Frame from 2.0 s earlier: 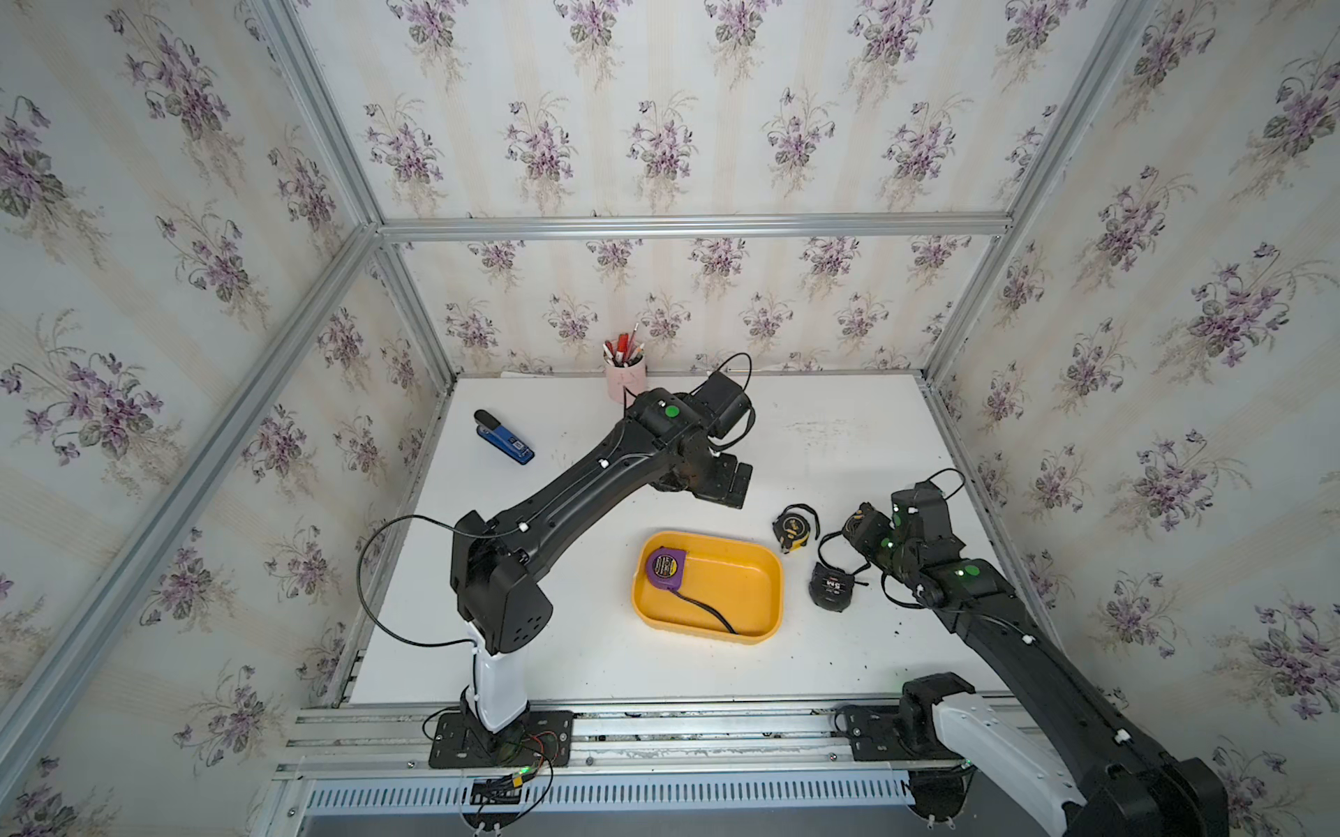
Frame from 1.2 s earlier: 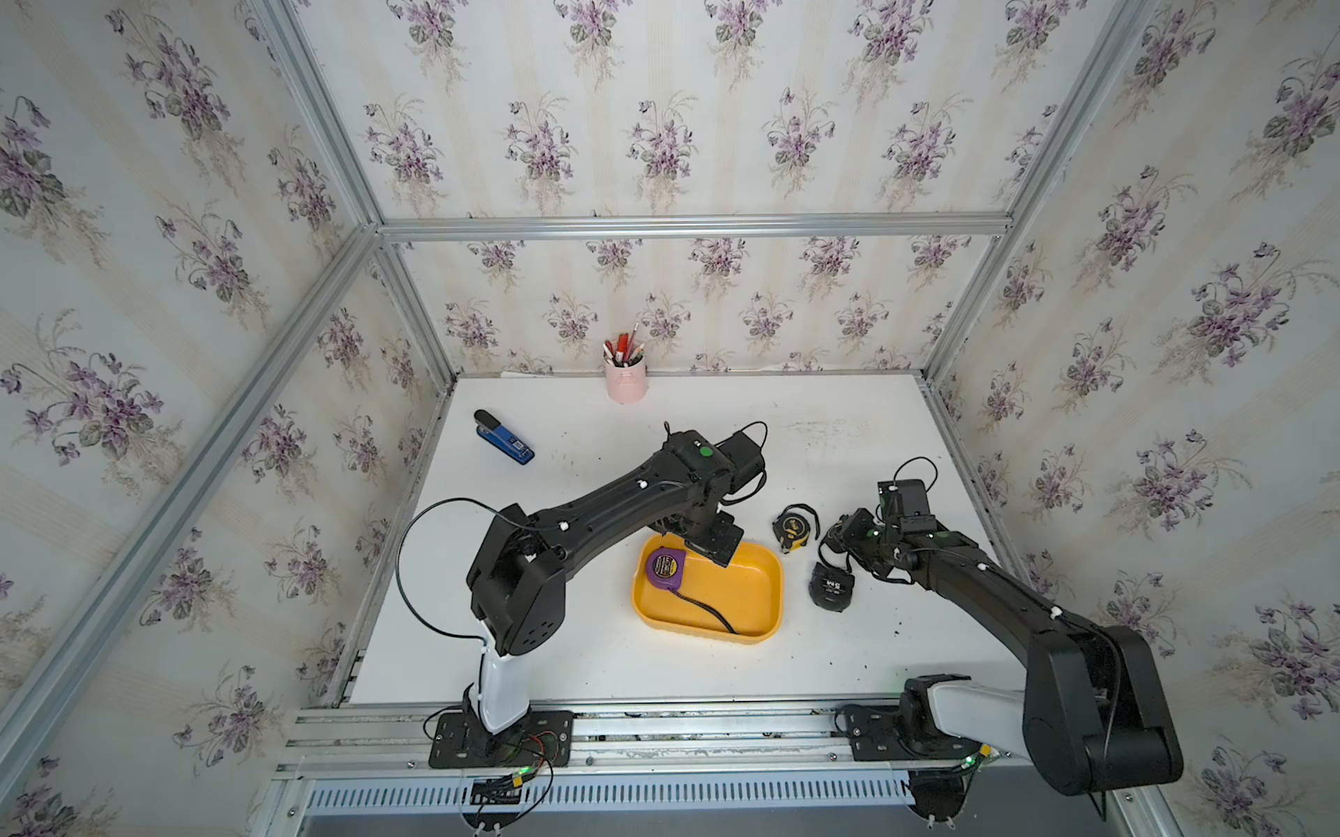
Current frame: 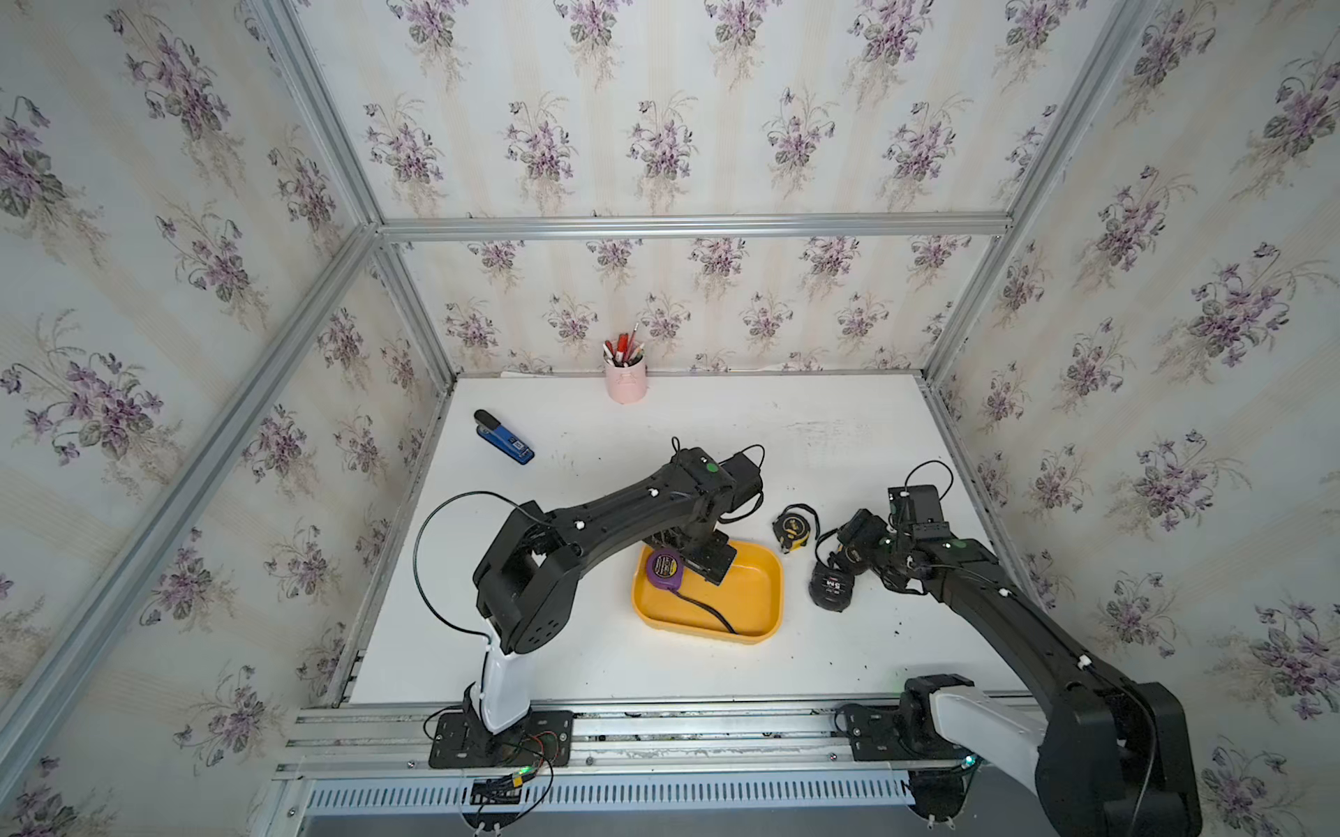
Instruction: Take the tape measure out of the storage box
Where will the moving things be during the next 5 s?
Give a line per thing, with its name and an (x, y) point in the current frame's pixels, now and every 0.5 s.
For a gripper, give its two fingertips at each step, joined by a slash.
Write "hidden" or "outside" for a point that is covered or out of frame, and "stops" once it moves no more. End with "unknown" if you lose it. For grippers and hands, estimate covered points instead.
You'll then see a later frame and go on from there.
robot's left gripper: (661, 548)/(709, 577) (661, 557)/(704, 591) (664, 549)/(701, 589) (665, 556)/(701, 596) (671, 554)/(709, 593) (654, 556)/(692, 594) (655, 563)/(697, 597) (656, 572)/(698, 604) (656, 574)/(693, 599) (657, 578)/(685, 597) (669, 551)/(694, 566)
robot's right gripper: (841, 530)/(875, 562) (865, 516)/(902, 550) (867, 515)/(904, 549) (866, 513)/(903, 547) (861, 512)/(898, 546) (859, 510)/(895, 543) (858, 508)/(894, 541) stops

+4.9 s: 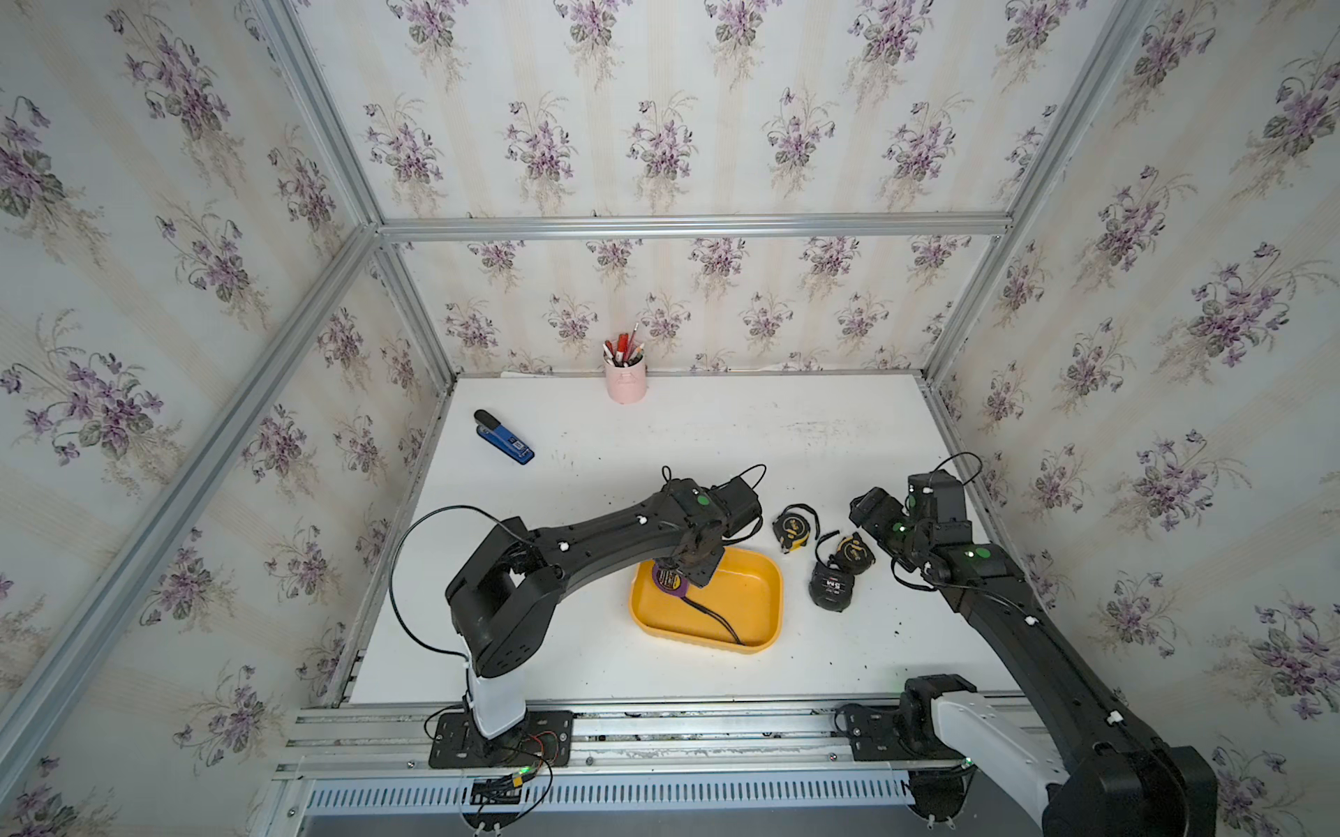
robot's left gripper: (668, 555)/(693, 571) (668, 555)/(692, 569) (661, 561)/(693, 582) (658, 561)/(699, 588) (655, 565)/(695, 603) (660, 570)/(697, 609) (677, 566)/(716, 605) (661, 573)/(703, 609) (661, 583)/(708, 612) (665, 584)/(699, 604) (663, 583)/(695, 602)

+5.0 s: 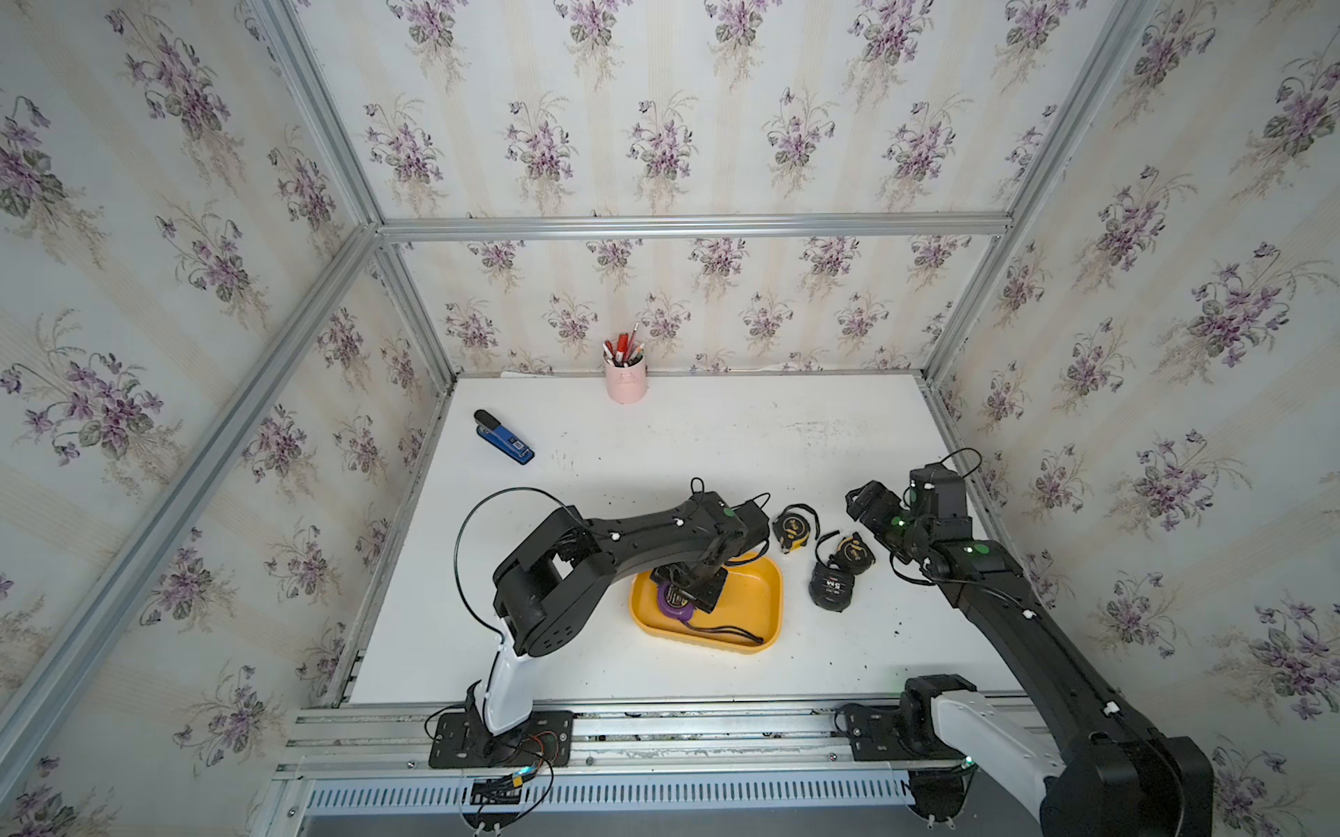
purple tape measure: (676, 598) (672, 598) (673, 600) (683, 590) (716, 547) (761, 487) (784, 475) (790, 479) (791, 481) (806, 522) (804, 561)
robot's left gripper: (663, 583)/(695, 602) (649, 582)/(696, 610) (658, 590)/(691, 606) (666, 580)/(702, 596) (695, 525)/(734, 538) (744, 469)/(783, 466) (775, 476)/(811, 462) (780, 480)/(815, 465) (778, 478)/(813, 463) (764, 451)/(815, 436) (733, 446)/(786, 437)
robot's right gripper: (849, 495)/(882, 525) (850, 494)/(883, 524) (851, 494)/(884, 524) (854, 494)/(887, 524) (847, 494)/(878, 519) (835, 503)/(858, 511) (804, 497)/(825, 496) (796, 482)/(820, 484) (795, 476)/(804, 477) (816, 521)/(828, 525) (801, 561)/(814, 566)

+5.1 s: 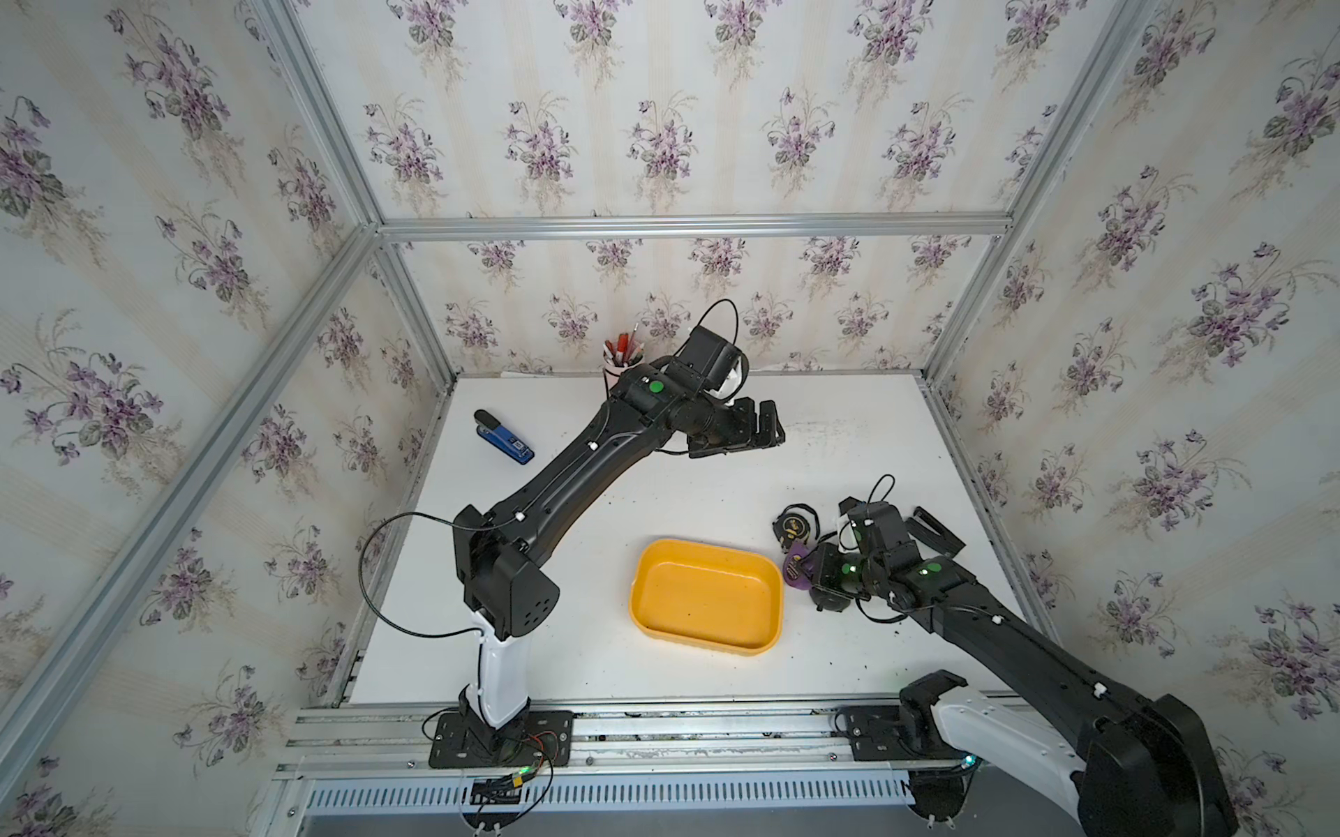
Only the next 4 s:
robot's left gripper: (731, 446)/(784, 438) (725, 448)/(779, 440) (723, 453)/(777, 445) (714, 457)/(768, 450) (665, 439)/(721, 438) (487, 452)/(546, 449) (499, 492)/(549, 495) stops
robot's right gripper: (798, 565)/(811, 570) (779, 570)/(792, 573) (773, 561)/(800, 567) (779, 551)/(813, 559) (808, 519)/(860, 534) (853, 468)/(911, 479) (864, 487)/(917, 499) (850, 471)/(897, 477) (854, 482)/(898, 486)

